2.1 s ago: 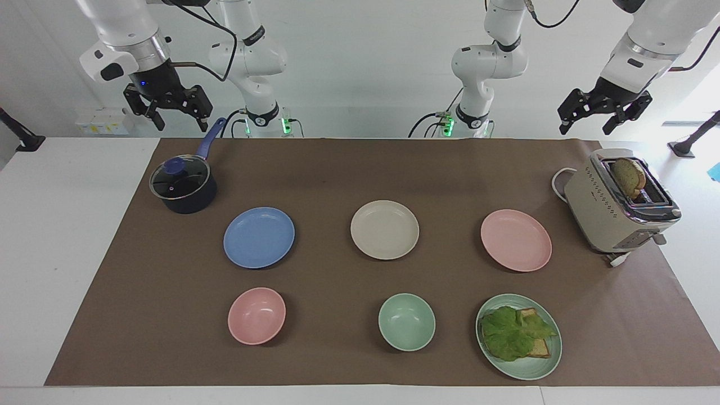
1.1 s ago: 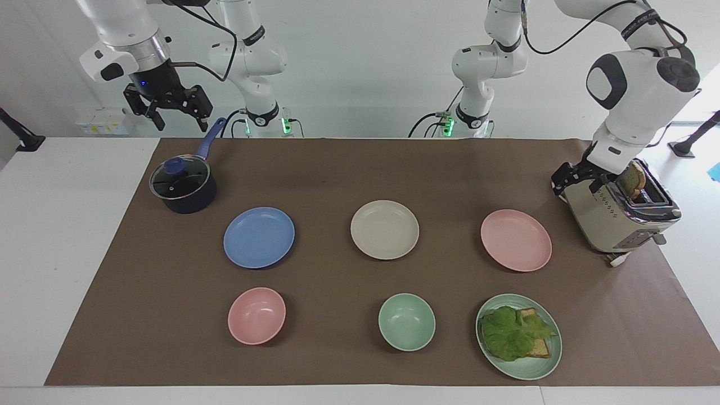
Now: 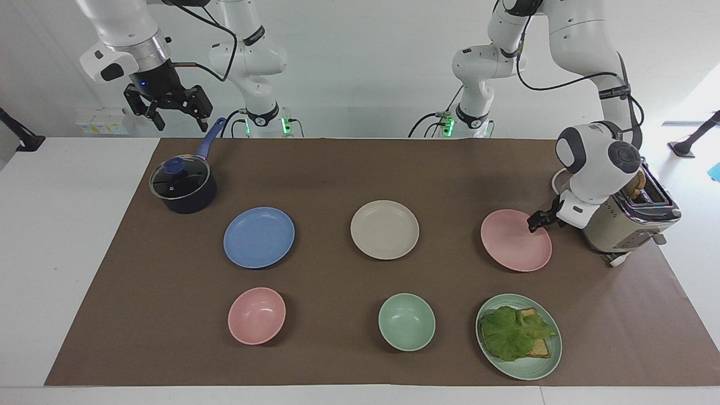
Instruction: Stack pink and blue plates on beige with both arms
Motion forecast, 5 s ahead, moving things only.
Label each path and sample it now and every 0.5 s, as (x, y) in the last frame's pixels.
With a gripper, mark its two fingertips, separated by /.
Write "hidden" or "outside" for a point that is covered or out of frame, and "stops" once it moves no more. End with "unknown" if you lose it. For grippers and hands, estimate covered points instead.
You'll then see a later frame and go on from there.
pink plate: (516, 240) (513, 238) (507, 234) (480, 229) (418, 220) (391, 219) (383, 219) (384, 225) stops
robot's left gripper: (534, 231)/(561, 225) (536, 229)/(548, 226) (539, 224)/(540, 223) (515, 221)/(516, 221) (452, 215)/(453, 215) (418, 213)/(420, 213) (413, 214)/(414, 213) (405, 216)/(421, 215) (430, 215)/(457, 213) (528, 196)/(559, 195) (559, 168)/(598, 168)
robot's right gripper: (163, 127)/(203, 128) (163, 127)/(203, 129) (163, 127)/(203, 129) (163, 127)/(203, 129) (157, 132)/(196, 135) (164, 166)/(200, 166) (189, 203)/(222, 201) (206, 230)/(238, 227) (213, 237)/(242, 232) (226, 236)/(236, 235) (229, 232)/(231, 232)

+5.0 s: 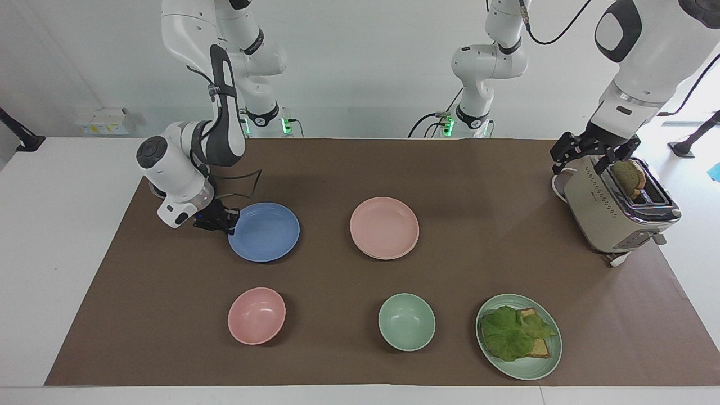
blue plate: (264, 232) (257, 204) (257, 178) (292, 175) (331, 189) (360, 203) (378, 211) (380, 218) (383, 224) stops
robot's left gripper: (558, 171)/(597, 170) (563, 149)/(604, 149) stops
robot's right gripper: (230, 233)/(231, 233) (221, 207)/(223, 207) (215, 171)/(216, 171) (257, 169)/(258, 169) (296, 184)/(297, 184) (326, 202)/(328, 202) (344, 209)/(345, 209) (347, 217)/(348, 217) (346, 220)/(352, 220) (328, 221)/(357, 218) (271, 211)/(306, 210)

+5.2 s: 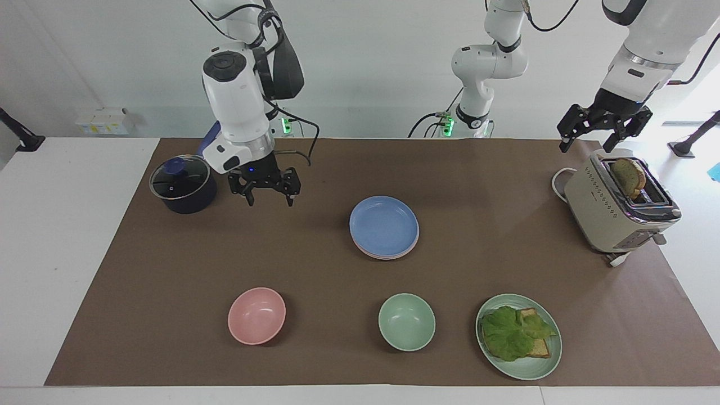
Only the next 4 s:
robot's right gripper: (254, 203)/(290, 204) (217, 172)/(256, 173) (184, 150)/(224, 152) (159, 136)/(200, 136) stops

